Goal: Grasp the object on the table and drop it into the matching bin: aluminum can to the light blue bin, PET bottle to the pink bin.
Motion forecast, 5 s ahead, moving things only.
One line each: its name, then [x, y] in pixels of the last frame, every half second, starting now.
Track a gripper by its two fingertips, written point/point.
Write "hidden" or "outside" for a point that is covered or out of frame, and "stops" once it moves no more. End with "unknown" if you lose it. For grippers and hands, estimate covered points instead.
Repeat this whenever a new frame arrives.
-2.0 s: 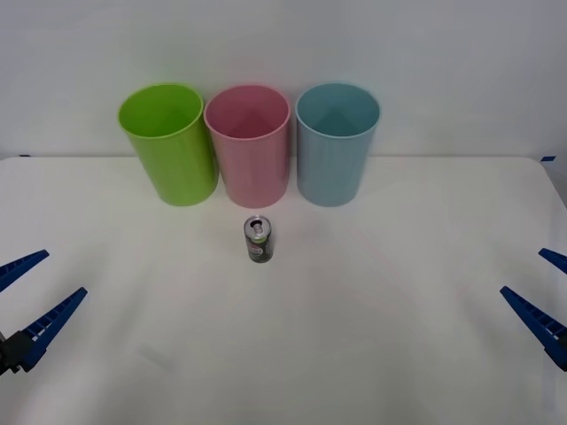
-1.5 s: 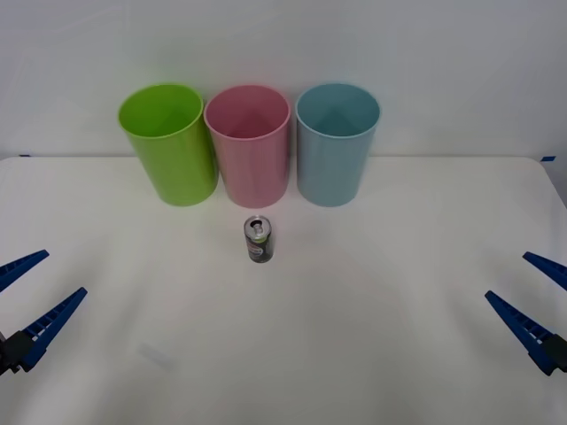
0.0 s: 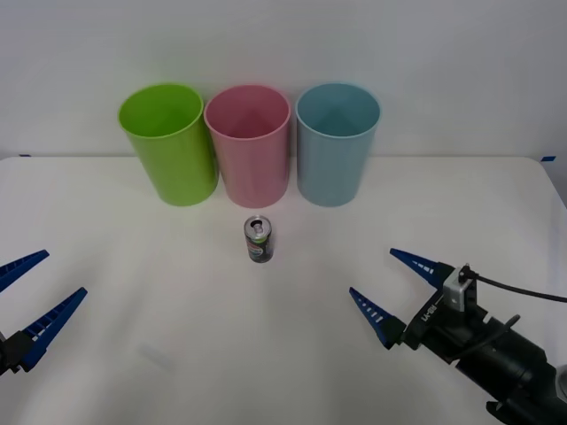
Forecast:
dark aluminum soda can: [259, 239] [259, 239] [259, 239] [259, 239] [259, 239] [259, 239] [260, 238] [268, 237] [280, 237] [336, 236] [372, 202]
robot's right gripper: [356, 287]/[394, 252] [321, 282]/[357, 248] [289, 270]/[325, 239] [261, 260]/[298, 231] [240, 254]/[278, 225] [233, 248]/[271, 220] [239, 244]/[267, 224] [253, 234]/[255, 232] [270, 232]/[273, 230] [323, 228]/[326, 226] [379, 204]/[382, 202]

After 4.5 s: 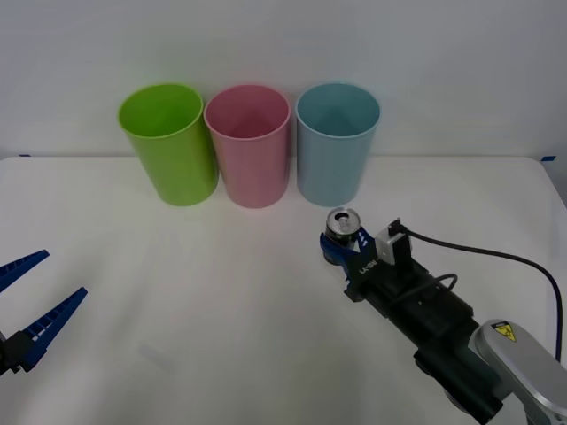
dark aluminum soda can: [340, 236] [374, 200] [408, 163] [402, 122] [381, 91] [354, 74] [338, 63] [338, 64] hidden hidden hidden
robot's right gripper: [328, 228]/[331, 225] [381, 201]/[385, 199] [397, 155]/[401, 153] [392, 108]/[395, 106] [368, 78]/[372, 77] [336, 65]/[339, 63] [328, 55]/[332, 54] [321, 60]/[342, 53] [319, 80]/[369, 59] [350, 131]/[398, 102] [387, 184]/[430, 148]

